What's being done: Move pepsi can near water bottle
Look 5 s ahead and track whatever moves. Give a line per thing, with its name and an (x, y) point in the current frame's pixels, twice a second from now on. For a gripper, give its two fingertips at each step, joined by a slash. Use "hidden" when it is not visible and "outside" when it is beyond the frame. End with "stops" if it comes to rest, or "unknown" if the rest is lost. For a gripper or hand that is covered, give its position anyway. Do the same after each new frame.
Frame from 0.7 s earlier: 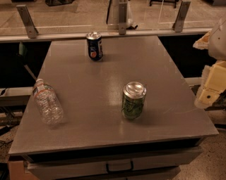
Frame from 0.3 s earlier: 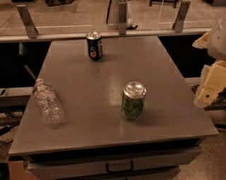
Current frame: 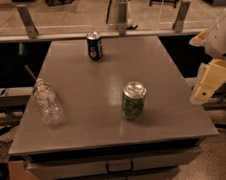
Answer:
blue Pepsi can: (95, 46) (95, 46) (95, 46) (95, 46) (95, 46) (95, 46) (94, 46) (93, 46) (94, 42) (95, 38) (86, 44)
robot gripper: (195, 101)/(190, 43) (172, 80)/(174, 30) (150, 67)/(154, 26) (128, 60)/(135, 27) (111, 58)/(119, 31) (97, 55)/(106, 33) (90, 52)/(98, 34) (87, 48)/(93, 36) (87, 42)/(92, 32) (88, 38)/(93, 28) (79, 44)/(85, 34)

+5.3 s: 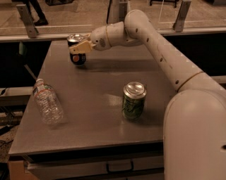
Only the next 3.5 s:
blue Pepsi can: (77, 50) (68, 56) (59, 62) (53, 67) (55, 69) (55, 70) stops
robot gripper: (71, 51)/(77, 40) (61, 57)/(67, 45) (51, 64)/(58, 51) (45, 69)/(53, 55) (47, 71)/(54, 56) (50, 74)/(57, 54) (60, 76)/(65, 46) (78, 57)/(89, 19)

